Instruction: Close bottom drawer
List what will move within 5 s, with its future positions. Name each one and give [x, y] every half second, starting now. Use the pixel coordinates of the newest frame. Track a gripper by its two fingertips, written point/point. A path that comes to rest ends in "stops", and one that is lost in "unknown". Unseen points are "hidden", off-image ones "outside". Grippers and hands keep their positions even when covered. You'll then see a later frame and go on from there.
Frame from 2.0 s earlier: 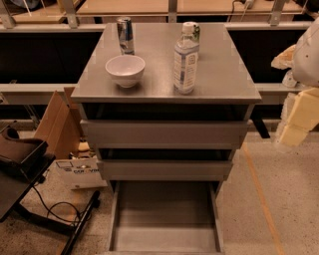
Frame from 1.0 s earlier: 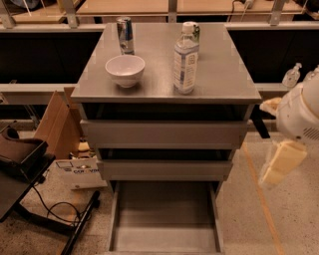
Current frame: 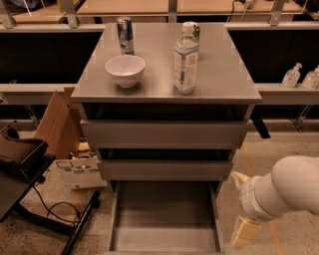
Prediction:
white gripper with yellow fingers: [233, 173]/[236, 246] [234, 171]/[234, 243] [229, 182]/[227, 253] [222, 211]/[222, 253] [215, 232]/[215, 253] [208, 247]/[209, 253] [203, 253]/[204, 253] [203, 253]/[204, 253] outside outside outside

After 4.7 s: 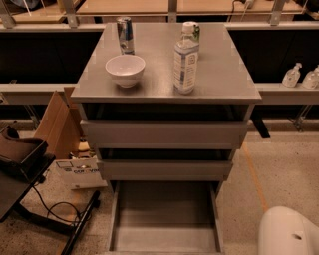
grey bottom drawer: [165, 219] [165, 215] [165, 211] [165, 206] [165, 200] [164, 196] [164, 196] [164, 193] [164, 190] [164, 187] [164, 186]
white gripper with yellow fingers: outside outside [175, 253]/[176, 253] [169, 246]/[170, 249] [169, 238]/[169, 241] [168, 229]/[168, 233] [167, 229]/[167, 232] [171, 218]/[171, 222] [177, 208]/[177, 211] [179, 201]/[180, 204] [180, 201]/[180, 204]

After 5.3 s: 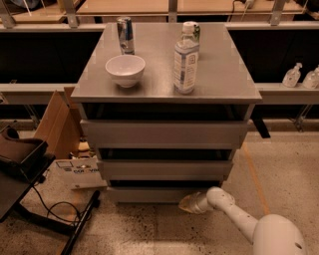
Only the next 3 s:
white gripper with yellow fingers: [179, 204]/[179, 207] [206, 203]/[206, 208] [233, 201]/[233, 209] [251, 203]/[251, 213] [258, 209]/[259, 221] [257, 202]/[256, 226] [255, 194]/[253, 232]

